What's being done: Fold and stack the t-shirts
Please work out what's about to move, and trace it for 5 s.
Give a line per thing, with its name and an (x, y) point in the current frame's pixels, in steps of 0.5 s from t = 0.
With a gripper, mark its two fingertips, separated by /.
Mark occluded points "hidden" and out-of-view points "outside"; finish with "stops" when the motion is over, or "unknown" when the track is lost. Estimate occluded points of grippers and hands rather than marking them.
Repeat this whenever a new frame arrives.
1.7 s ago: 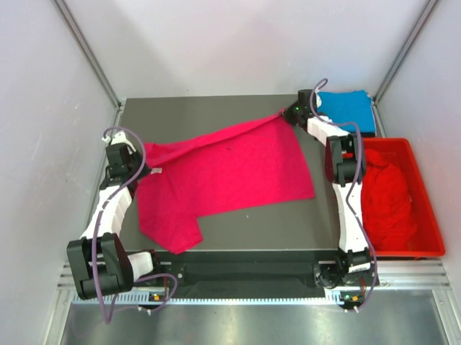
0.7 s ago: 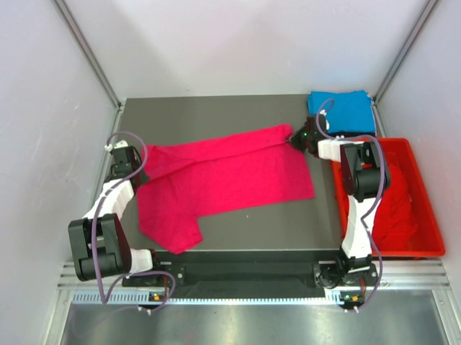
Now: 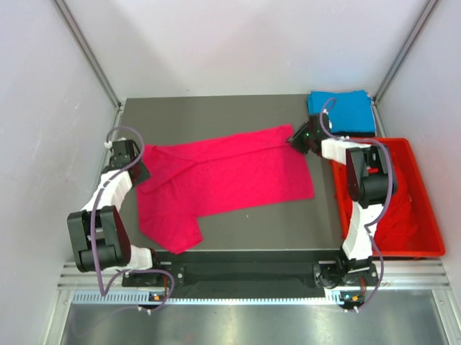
robot's left gripper: (139, 181)/(146, 177) (139, 160)/(148, 156) (142, 150)/(150, 146) (144, 150)/(149, 147) (147, 145)/(147, 145) (143, 147)/(148, 144) (143, 146)/(147, 144) (145, 144)/(145, 144) (139, 145)/(139, 145) (145, 153)/(146, 152) (145, 155)/(147, 153)
robot's right gripper: (287, 141)/(291, 145) (285, 124)/(291, 127) (287, 134)/(293, 136) (286, 131)/(292, 133) (291, 135)/(296, 137) (287, 123)/(294, 125) (286, 126)/(291, 128) (293, 128)/(293, 128) (297, 131)/(297, 131) (299, 131)/(299, 131) (303, 131)/(303, 131)

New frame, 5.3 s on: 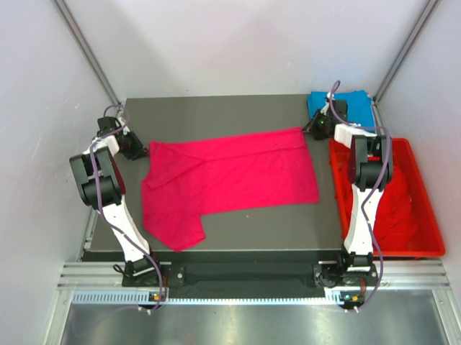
robot's left gripper: (146, 154)/(149, 152) (147, 151)/(147, 151) (147, 155)/(149, 154) (147, 153)/(150, 152) (148, 152)/(148, 152) (146, 157)/(146, 157) (145, 156)/(145, 156) (139, 153)/(143, 151) (157, 146)/(160, 144) (151, 157)/(154, 155) (144, 157)/(150, 153)
robot's right gripper: (303, 131)/(303, 131) (303, 131)/(303, 131) (303, 130)/(303, 130) (303, 131)/(303, 131) (303, 132)/(303, 132) (308, 135)/(308, 135) (309, 135)/(309, 135) (308, 124)/(312, 127) (295, 131)/(297, 132) (299, 139)/(300, 140) (295, 134)/(300, 136)

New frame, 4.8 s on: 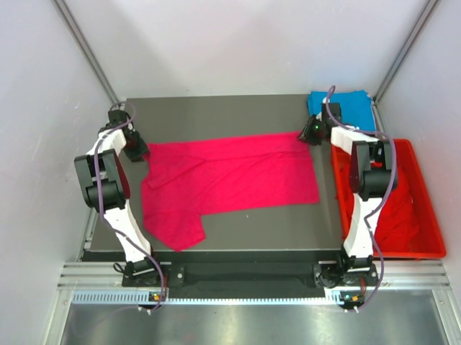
robot's left gripper: (144, 159)/(150, 156) (181, 163)/(189, 163) (172, 165)/(182, 166) (178, 151)/(186, 152) (182, 157)/(189, 157) (187, 159)/(187, 159) (188, 166)/(189, 166) (182, 152)/(189, 152) (185, 157)/(190, 157) (184, 157)/(189, 157) (188, 158)/(188, 158)
robot's right gripper: (297, 138)/(300, 140) (275, 141)/(288, 145) (270, 152)/(283, 156) (270, 152)/(283, 156) (270, 152)/(283, 156) stops

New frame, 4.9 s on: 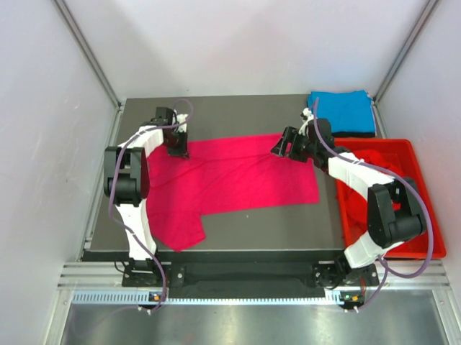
robot's left gripper: (189, 158)/(189, 158) (189, 168)/(190, 168) (195, 179)/(199, 179) (159, 153)/(164, 151) (152, 153)/(155, 151) (150, 146)/(153, 144) (144, 149)/(149, 146) (143, 165)/(148, 161) (126, 180)/(134, 172) (128, 203)/(135, 194) (130, 209)/(137, 200)
robot's right gripper: (272, 151)/(286, 154) (272, 151)/(286, 154) (272, 152)/(285, 155) (276, 148)/(288, 152) (297, 140)/(303, 143) (299, 137)/(304, 141) (306, 140)/(311, 143) (298, 154)/(307, 159) (251, 192)/(261, 191) (207, 219)/(217, 213) (194, 231)/(202, 221)

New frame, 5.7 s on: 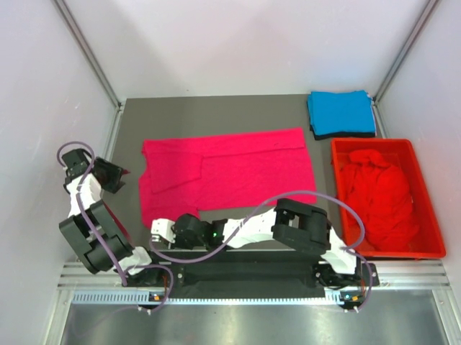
pink t-shirt: (222, 177) (223, 174) (227, 171) stops
robot's left gripper: (124, 182)/(128, 172) (118, 186)/(123, 177) (135, 191)/(142, 184) (165, 196)/(173, 191) (174, 201)/(181, 195) (178, 199)/(183, 195) (177, 187)/(177, 187) (170, 178)/(170, 178) (167, 170)/(167, 170) (165, 170)/(165, 170) (158, 166)/(158, 166)
robot's right gripper: (174, 239)/(174, 236) (174, 207)/(174, 207) (182, 191)/(187, 190) (219, 161)/(226, 160) (239, 175)/(247, 175) (246, 172)/(253, 172) (278, 175)/(289, 180) (313, 189)/(324, 198) (315, 196)/(324, 204) (315, 196)/(319, 200) (317, 197)/(317, 197)

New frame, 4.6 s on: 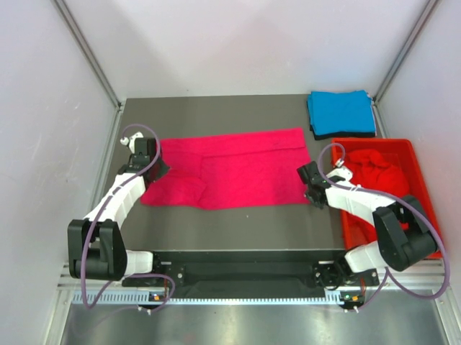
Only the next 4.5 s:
pink t-shirt: (227, 170) (227, 168) (227, 165) (226, 161) stops
robot's left gripper: (163, 170)/(163, 170) (155, 164)/(155, 164) (148, 153)/(148, 153) (146, 144)/(146, 144) (147, 138)/(147, 138) (151, 141)/(151, 141) (149, 139)/(152, 136) (138, 147)/(146, 141) (138, 186)/(145, 178) (143, 187)/(145, 185)
robot's right gripper: (317, 197)/(317, 198) (317, 196)/(317, 196) (315, 175)/(315, 175) (313, 159)/(313, 159) (312, 149)/(312, 149) (311, 151)/(311, 151) (311, 148)/(313, 149) (304, 154)/(311, 156) (304, 172)/(312, 174) (307, 172)/(312, 173)

